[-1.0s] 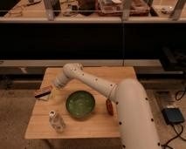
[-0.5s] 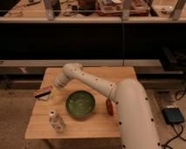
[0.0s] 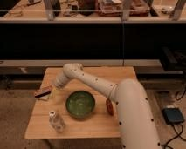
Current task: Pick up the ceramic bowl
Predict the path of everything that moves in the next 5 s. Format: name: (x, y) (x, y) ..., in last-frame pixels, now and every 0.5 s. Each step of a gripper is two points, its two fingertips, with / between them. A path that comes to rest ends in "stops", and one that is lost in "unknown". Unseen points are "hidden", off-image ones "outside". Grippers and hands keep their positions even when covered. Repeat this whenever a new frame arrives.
robot's right gripper: (53, 82)/(51, 97) (53, 82)/(51, 97) (53, 82)/(51, 97) (54, 81)/(52, 96) (72, 77)/(66, 93) (84, 84)/(73, 98) (85, 87)/(73, 99) (92, 90)/(79, 100) (100, 96)/(85, 99) (95, 94)/(81, 96) (92, 98)/(80, 99)

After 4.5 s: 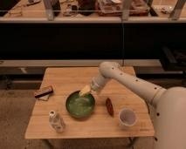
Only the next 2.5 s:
green ceramic bowl: (81, 104) (79, 105) (78, 105) (77, 106) (74, 104) (79, 98)
robot's right gripper: (95, 94)/(81, 96) (92, 98)/(80, 99) (91, 100)/(83, 101) (88, 101)/(85, 101) (85, 99)/(84, 99) (90, 92)/(89, 92)

